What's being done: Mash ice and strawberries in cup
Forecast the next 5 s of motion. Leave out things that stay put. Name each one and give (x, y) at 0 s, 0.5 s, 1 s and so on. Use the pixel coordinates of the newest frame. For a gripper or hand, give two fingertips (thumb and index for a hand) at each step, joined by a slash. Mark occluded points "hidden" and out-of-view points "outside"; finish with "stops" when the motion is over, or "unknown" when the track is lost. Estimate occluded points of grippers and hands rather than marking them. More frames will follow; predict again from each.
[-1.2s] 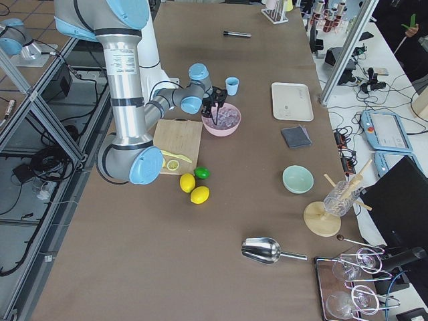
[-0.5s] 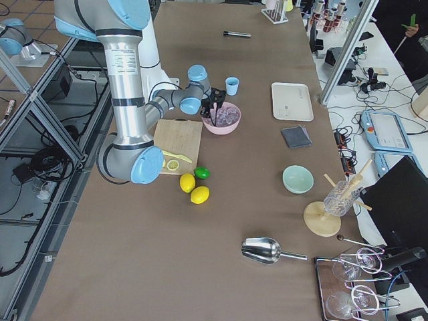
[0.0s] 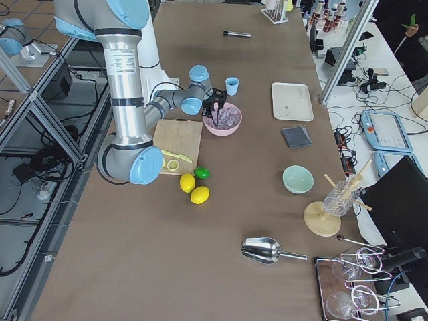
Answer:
clear ice cube: hidden hidden hidden (229, 91) (239, 76) (236, 77) (232, 79) hidden hidden hidden hidden
right gripper: (206, 118)/(210, 117) (213, 109)/(217, 109) (219, 101)/(223, 101) (227, 90)/(231, 91) (237, 74)/(241, 76) (234, 76)/(238, 77) (230, 78)/(234, 79) (228, 79)/(233, 81) (235, 89)/(240, 90) (249, 112)/(253, 112) (263, 143)/(267, 143)

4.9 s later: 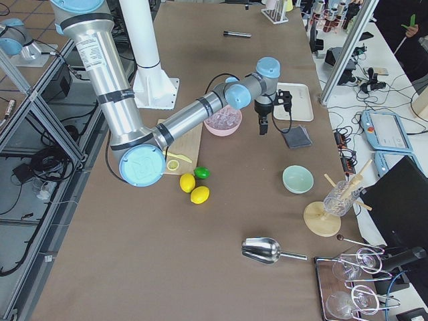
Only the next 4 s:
right gripper: (261, 134)/(265, 134) (267, 169)/(272, 168) (273, 204)/(278, 203) (269, 219)/(275, 218) (268, 222)/(274, 221) stops
left gripper: (247, 9)/(247, 7) (246, 20)/(246, 17) (244, 31)/(244, 28) (245, 35)/(245, 31) (245, 35)/(245, 32) (244, 35)/(244, 32) (245, 31)/(245, 28) (248, 25)/(248, 22) (251, 19)/(251, 16)
hand on the left: (409, 29)/(406, 32) (407, 24)/(404, 33) (406, 20)/(402, 33) (412, 16)/(405, 28) (412, 17)/(404, 25) (410, 20)/(403, 24) (407, 23)/(400, 26) (404, 27)/(397, 29) (402, 29)/(395, 31)
hand on the right: outside outside (411, 26)/(407, 30) (409, 25)/(405, 30) (407, 26)/(402, 31) (405, 27)/(400, 33) (404, 28)/(398, 34) stops

